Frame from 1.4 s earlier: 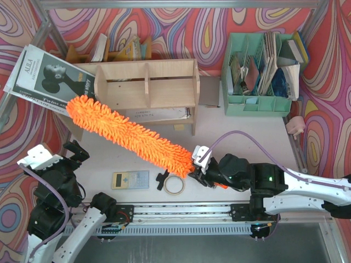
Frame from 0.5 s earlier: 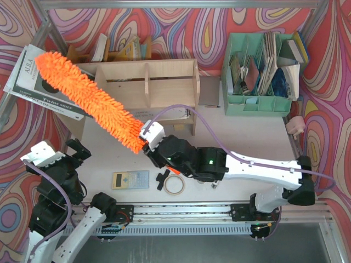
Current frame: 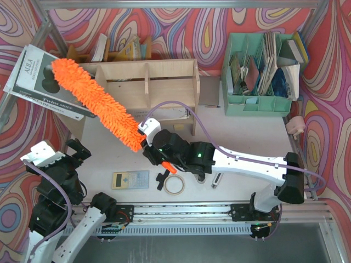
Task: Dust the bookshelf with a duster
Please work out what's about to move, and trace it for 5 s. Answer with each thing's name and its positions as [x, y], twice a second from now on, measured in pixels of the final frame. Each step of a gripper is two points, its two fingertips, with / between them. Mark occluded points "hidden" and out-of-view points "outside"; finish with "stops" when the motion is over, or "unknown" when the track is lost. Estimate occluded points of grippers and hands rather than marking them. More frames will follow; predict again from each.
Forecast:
orange fluffy duster: [109, 112] [103, 118] [98, 124] [93, 129] [94, 136] [104, 144] [113, 148] [112, 145] [113, 144] [119, 145] [126, 126]
robot's left gripper: [53, 152]/[76, 139] [54, 152]/[77, 138] [54, 152]/[77, 138] [53, 152]/[76, 139] [43, 161]/[64, 144] [39, 165]/[59, 146] stops
robot's right gripper: [143, 154]/[147, 150] [141, 157]/[145, 152] [148, 153]/[152, 149] [145, 163]/[148, 157] [145, 164]/[147, 159] [153, 170]/[156, 165] [156, 173]/[158, 168] [151, 168]/[154, 162] [162, 173]/[164, 168] [156, 170]/[159, 164] [170, 169]/[173, 164]

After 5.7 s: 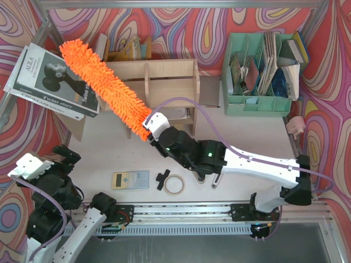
orange fluffy duster: [115, 98] [126, 94] [135, 90] [143, 87] [148, 87] [157, 87] [184, 84] [211, 82] [211, 102] [207, 111] [207, 107]
robot's right gripper: [154, 140]/[158, 135] [162, 135]/[166, 131] [177, 126]/[182, 122] [172, 128]/[177, 125] [186, 127]/[191, 123] [181, 129]/[186, 126] [203, 126]/[208, 124] [225, 124]/[231, 123] [215, 142]/[221, 141] [213, 150]/[218, 148] [212, 152]/[217, 151]

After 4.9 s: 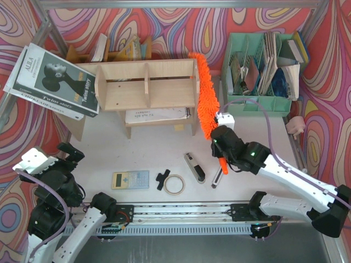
orange fluffy duster: [208, 105] [206, 116] [207, 118] [208, 120] [219, 98] [202, 93] [164, 100] [138, 129] [134, 130] [136, 136] [133, 144]
robot's left gripper: [46, 158]/[67, 142] [48, 156]/[70, 140] [51, 154]/[74, 139] [66, 144]/[90, 134] [73, 141]/[97, 133] [74, 140]/[98, 132] [68, 139]/[88, 126] [88, 134]/[102, 120] [96, 135]/[106, 123] [97, 135]/[105, 123] [100, 134]/[107, 123]
robot's right gripper: [212, 146]/[217, 145] [212, 151]/[217, 150] [213, 162]/[218, 161] [214, 157]/[219, 156] [218, 151]/[223, 150] [216, 134]/[221, 131] [198, 144]/[202, 140] [184, 164]/[186, 158] [183, 163]/[185, 158] [182, 165]/[184, 160] [181, 169]/[183, 164]

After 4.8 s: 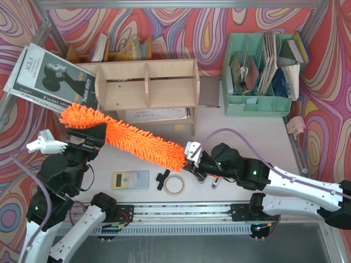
orange fluffy duster: [134, 141] [131, 150] [129, 161] [130, 158] [131, 154] [133, 151] [137, 152] stops
robot's left gripper: [97, 136]/[105, 123] [105, 137]/[106, 134] [104, 151]/[104, 148] [105, 153]/[105, 149] [105, 150]/[105, 147] [108, 149]/[108, 145] [108, 156]/[109, 143] [103, 156]/[109, 138] [98, 147]/[116, 136] [91, 147]/[110, 140] [102, 137]/[120, 134]
robot's right gripper: [182, 167]/[184, 162] [181, 172]/[183, 167] [177, 175]/[179, 170] [174, 171]/[175, 166] [169, 158]/[173, 149] [166, 156]/[173, 138] [173, 155]/[183, 136] [183, 139]/[200, 126] [206, 123]/[225, 118] [219, 119]/[238, 119] [225, 124]/[243, 125]

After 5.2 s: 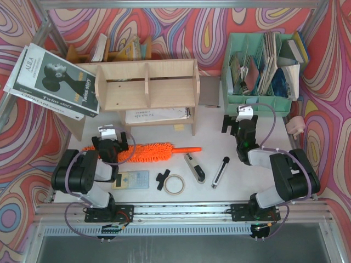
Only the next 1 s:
robot's left gripper: [105, 139]/[123, 137] [100, 134]/[118, 129] [100, 135]/[117, 129]
robot's right gripper: [226, 120]/[244, 120] [226, 119]/[243, 117] [223, 129]/[239, 126]

